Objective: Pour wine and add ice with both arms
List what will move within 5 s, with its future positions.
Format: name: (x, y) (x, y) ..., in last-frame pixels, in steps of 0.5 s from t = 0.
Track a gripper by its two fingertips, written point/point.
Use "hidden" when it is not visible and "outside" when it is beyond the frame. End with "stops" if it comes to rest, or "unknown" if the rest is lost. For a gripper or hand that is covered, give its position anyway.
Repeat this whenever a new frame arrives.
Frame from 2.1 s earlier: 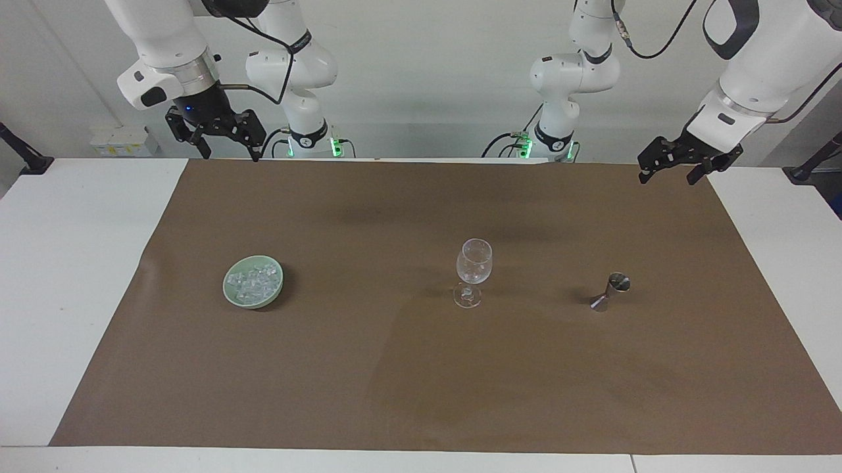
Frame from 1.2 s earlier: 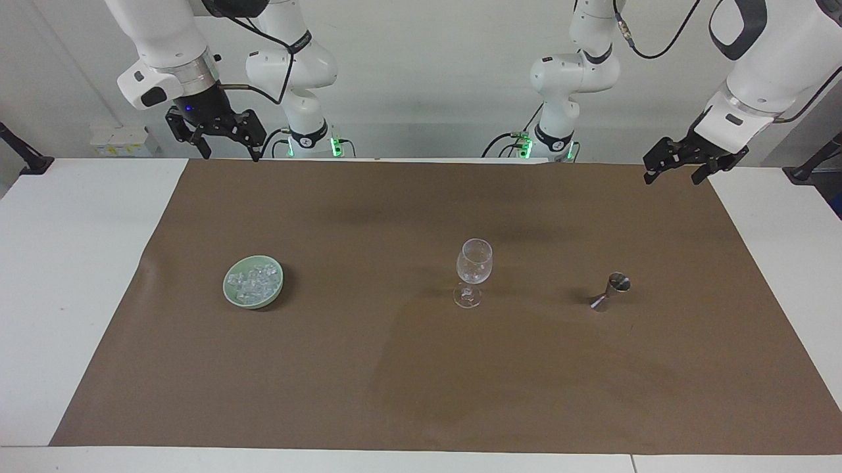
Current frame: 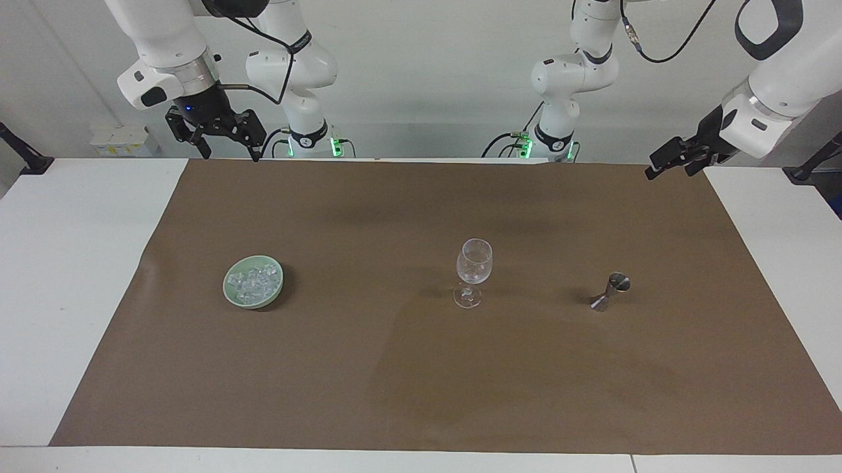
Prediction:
robot's left gripper: (652, 175)/(689, 172) (662, 176)/(693, 171) (675, 189)/(698, 181) (675, 191)/(698, 183) (680, 188)/(698, 182) (679, 186)/(697, 180) (676, 182)/(691, 176) (679, 187)/(686, 171) (684, 212)/(683, 192) (681, 250)/(672, 223) (668, 273)/(658, 242)

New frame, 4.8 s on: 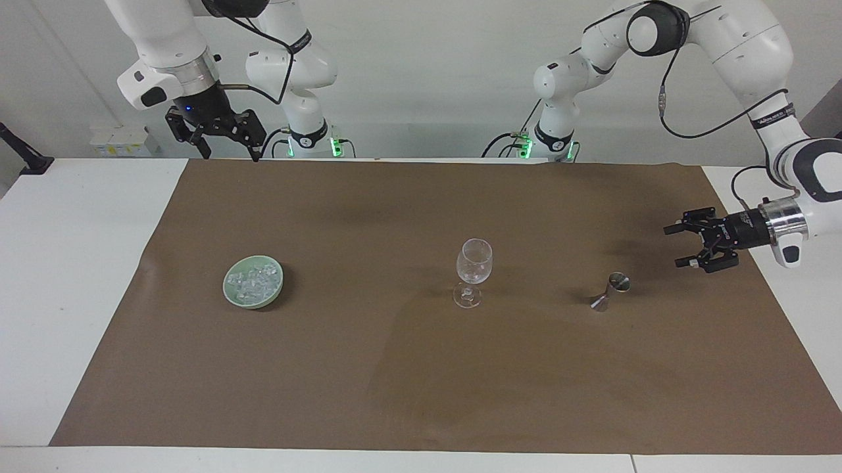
robot's left gripper: (677, 263)/(666, 234) (662, 288)/(650, 257) (650, 300)/(638, 268) (646, 312)/(632, 280) (639, 316)/(625, 283) (625, 317)/(613, 284) (623, 318)/(611, 285) (620, 318)/(609, 286) (619, 318)/(608, 285) (613, 316)/(604, 285) (611, 313)/(602, 286)

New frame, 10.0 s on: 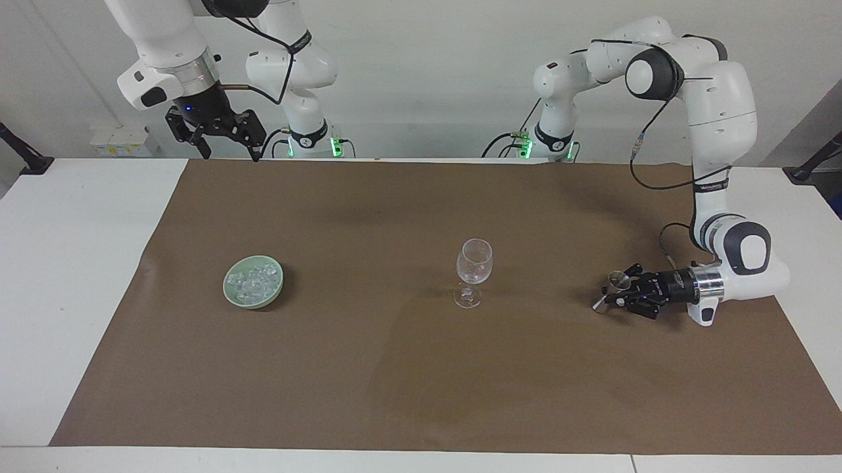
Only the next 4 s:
metal jigger: (610, 292) (608, 292) (601, 291) (589, 290) (567, 287) (550, 282) (537, 278) (529, 274) (525, 272)
robot's left gripper: (606, 300)/(604, 292) (605, 301)/(602, 293) (601, 300)/(598, 292) (587, 299)/(584, 291) (564, 298)/(561, 290) (548, 291)/(545, 282) (537, 289)/(534, 281) (522, 281)/(518, 274) (527, 284)/(523, 277)

